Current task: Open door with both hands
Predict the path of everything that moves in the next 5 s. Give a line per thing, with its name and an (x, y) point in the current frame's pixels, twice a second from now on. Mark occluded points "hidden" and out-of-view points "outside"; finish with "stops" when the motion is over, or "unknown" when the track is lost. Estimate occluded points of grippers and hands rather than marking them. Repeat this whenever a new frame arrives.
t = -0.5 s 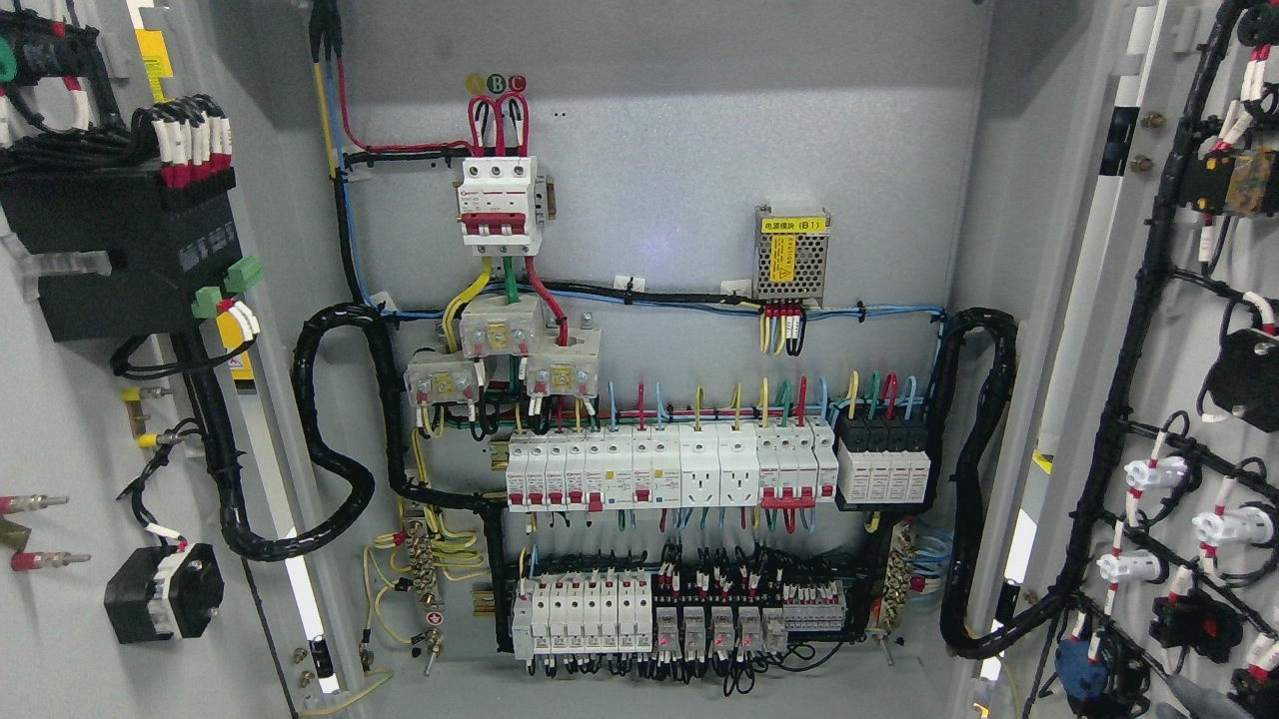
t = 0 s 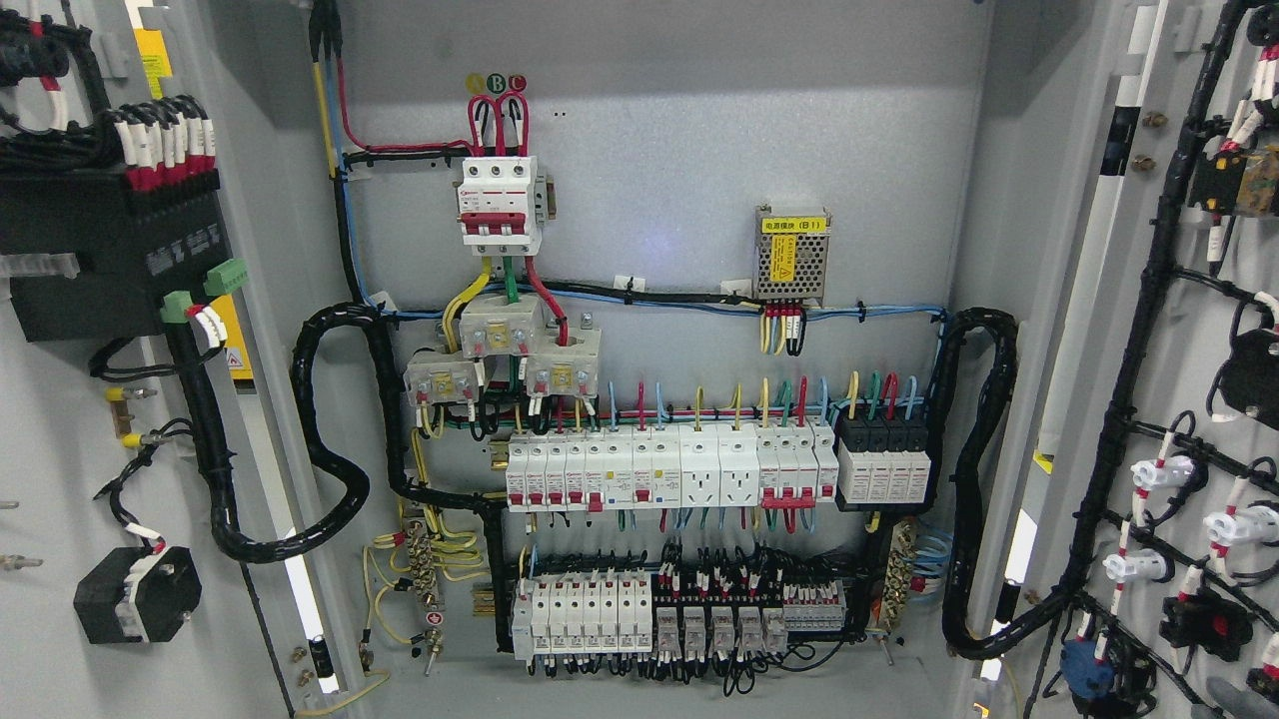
grey cabinet door with black meter module: (114, 383) (109, 388) (103, 393) (97, 396) stops

